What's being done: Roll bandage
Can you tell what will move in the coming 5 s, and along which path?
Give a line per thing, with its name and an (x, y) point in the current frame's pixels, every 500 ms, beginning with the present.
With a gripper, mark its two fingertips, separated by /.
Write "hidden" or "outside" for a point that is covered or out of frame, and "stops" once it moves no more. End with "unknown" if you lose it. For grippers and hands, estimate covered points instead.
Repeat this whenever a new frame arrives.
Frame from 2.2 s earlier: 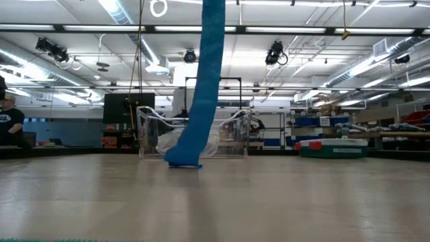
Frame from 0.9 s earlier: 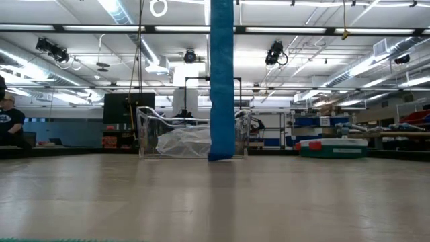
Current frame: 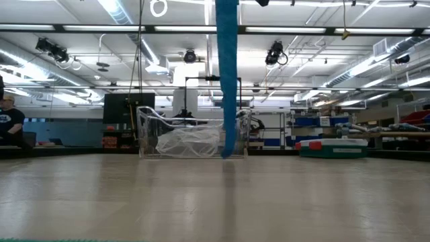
blue bandage: (228, 73) (231, 76) (232, 77) (240, 72) (243, 71) (240, 69) (227, 66) (227, 51) (223, 24) hidden hidden

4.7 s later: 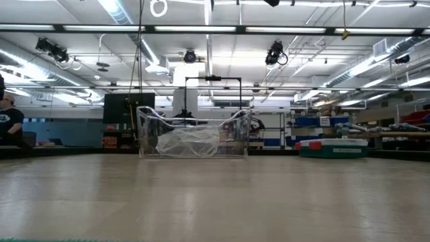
blue bandage: hidden hidden hidden hidden hidden (236, 7) (236, 12) (237, 10) (239, 7) (241, 4) (246, 2)
robot's right gripper: outside outside outside outside outside (236, 12)/(236, 12) (236, 19)/(236, 19) (237, 16)/(237, 16) (240, 16)/(240, 16) (239, 5)/(239, 5) (246, 1)/(246, 1)

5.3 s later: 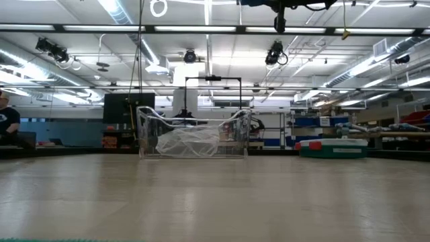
blue bandage: (251, 1) hidden (266, 12) (271, 59) (268, 59) (265, 60) (267, 56) (270, 44) (283, 27) (305, 5) (278, 8)
robot's right gripper: outside outside outside outside outside outside outside outside outside outside (276, 12)/(276, 12)

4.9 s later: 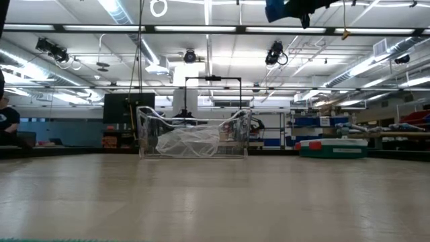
blue bandage: (277, 8) (285, 9) (289, 6) (288, 5) hidden hidden hidden hidden hidden hidden (265, 2)
robot's right gripper: (275, 12)/(275, 12) (283, 13)/(283, 13) (286, 7)/(286, 7) outside outside outside outside outside outside outside outside

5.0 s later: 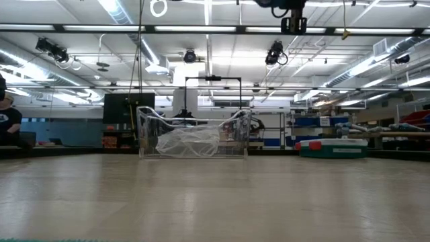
blue bandage: (265, 2) (257, 12) (249, 23) (246, 26) (244, 21) (243, 20) (246, 26) (249, 20) (251, 12) (249, 5) (256, 10)
robot's right gripper: outside (259, 25)/(259, 25) (251, 35)/(251, 35) (250, 41)/(250, 41) (246, 27)/(246, 27) (246, 32)/(246, 32) (250, 41)/(250, 41) (250, 30)/(250, 30) (251, 17)/(251, 17) (256, 2)/(256, 2) outside

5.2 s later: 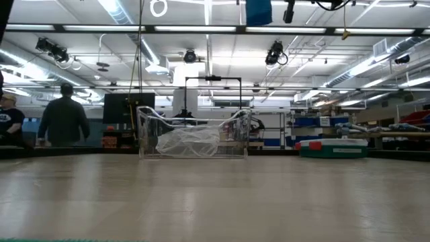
blue bandage: (259, 12) (272, 70) (268, 67) (276, 63) (276, 61) (272, 61) (273, 60) (276, 55) (266, 55) (256, 59) (252, 61)

